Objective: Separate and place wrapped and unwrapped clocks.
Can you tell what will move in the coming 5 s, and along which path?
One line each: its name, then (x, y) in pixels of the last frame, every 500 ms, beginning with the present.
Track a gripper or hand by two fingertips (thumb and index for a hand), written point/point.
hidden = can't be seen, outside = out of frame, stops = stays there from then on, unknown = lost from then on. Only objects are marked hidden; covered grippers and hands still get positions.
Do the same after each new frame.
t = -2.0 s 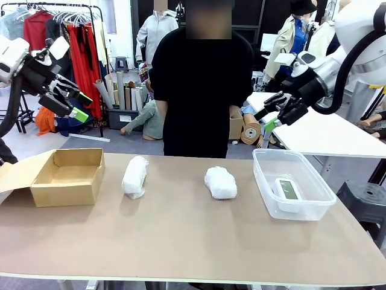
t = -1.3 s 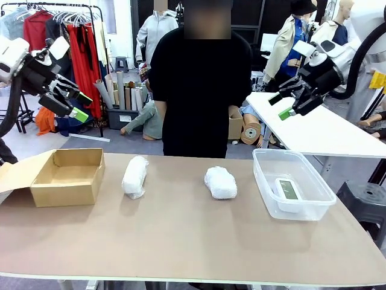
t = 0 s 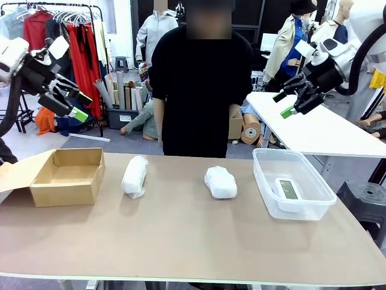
hand on the left: (163, 146)/(162, 149) (159, 136)/(157, 138) (154, 126)/(153, 127) (150, 117)/(148, 115) (147, 132)/(141, 137) (145, 140)/(137, 150) (145, 137)/(137, 148) stops
robot's left gripper: (86, 118)/(91, 103) (86, 118)/(91, 103) (86, 118)/(91, 103) (86, 118)/(91, 103) (86, 118)/(91, 103) (86, 118)/(91, 103) (86, 118)/(91, 103) (91, 117)/(93, 103) (97, 132)/(88, 118) (112, 156)/(101, 140) (113, 156)/(101, 140)

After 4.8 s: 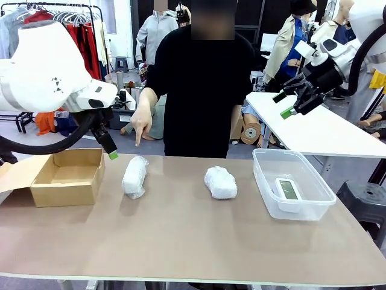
long bubble-wrapped clock: (134, 177) (134, 177) (134, 177) (134, 177) (134, 177) (134, 177) (134, 177) (134, 177) (131, 175) (128, 170) (129, 163)
hand on the left: (144, 135)/(137, 146) (145, 136)/(138, 146) (147, 136)/(140, 146) (148, 136)/(141, 146) (150, 137)/(144, 147) (154, 140)/(147, 149) (155, 140)/(148, 149) (157, 140)/(150, 147) (160, 142)/(154, 147) (162, 146)/(157, 149) outside
robot's left gripper: (114, 157)/(103, 141) (109, 154)/(91, 141) (125, 159)/(99, 152) (139, 160)/(114, 157) (148, 169)/(125, 168) (146, 174)/(123, 173) (146, 177)/(123, 176) (145, 178)/(126, 177) (140, 178)/(128, 177) (136, 170)/(122, 169) (139, 167)/(125, 166)

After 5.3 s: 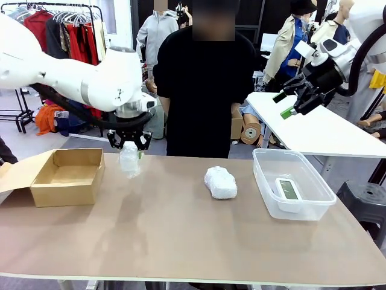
long bubble-wrapped clock: (130, 157) (130, 130) (134, 111) (135, 111) (133, 111) (130, 111) (127, 111) (98, 112) (70, 113) (61, 120) (57, 128)
robot's left gripper: (139, 157)/(125, 156) (140, 129)/(126, 127) (145, 110)/(131, 108) (146, 109)/(131, 108) (146, 109)/(131, 108) (146, 109)/(131, 108) (139, 110)/(124, 108) (114, 100)/(99, 97) (82, 109)/(66, 105) (62, 127)/(44, 124) (59, 135)/(41, 133)

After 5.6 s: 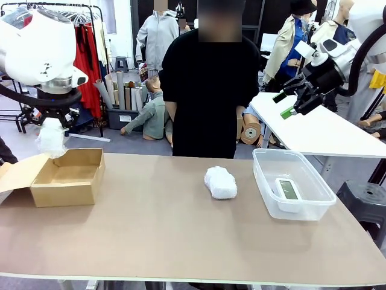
long bubble-wrapped clock: (52, 137) (54, 153) (56, 167) (56, 173) (57, 175) stops
robot's left gripper: (61, 135)/(43, 133) (62, 151)/(45, 148) (67, 166)/(51, 165) (65, 172)/(50, 171) (68, 175)/(53, 174) (66, 176)/(51, 175) (66, 176)/(51, 175) (71, 173)/(45, 171) (72, 169)/(45, 166) (69, 161)/(42, 158) (69, 163)/(43, 160)

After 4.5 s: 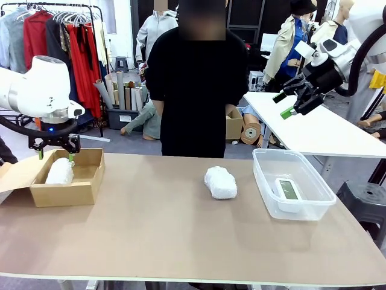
robot's left gripper: (69, 161)/(42, 158) (69, 163)/(43, 160) (69, 163)/(43, 160) (73, 153)/(48, 150) (88, 135)/(73, 139) (96, 121)/(88, 122) (96, 123)/(88, 125) (101, 117)/(94, 114) (105, 119)/(106, 113) (100, 122)/(104, 111) (106, 119)/(110, 106)

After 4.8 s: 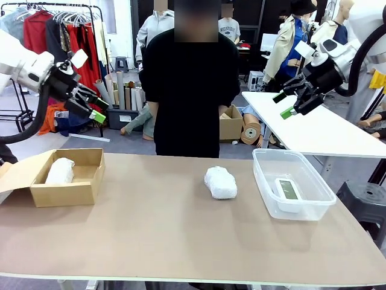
hand on the left: outside outside (160, 153)/(157, 156) (165, 152)/(161, 154) (187, 137)/(188, 143) (204, 134)/(208, 144) (211, 143)/(215, 156) (206, 141)/(210, 153) (203, 140)/(207, 151) (203, 138)/(208, 149) (204, 136)/(209, 148)
robot's left gripper: (104, 120)/(108, 107) (106, 116)/(110, 104) (107, 116)/(110, 105) (107, 116)/(110, 105) (107, 116)/(110, 105) (107, 116)/(110, 105) (107, 116)/(110, 105) (107, 116)/(110, 105) (107, 116)/(110, 105) (107, 117)/(110, 105) (120, 116)/(125, 103)

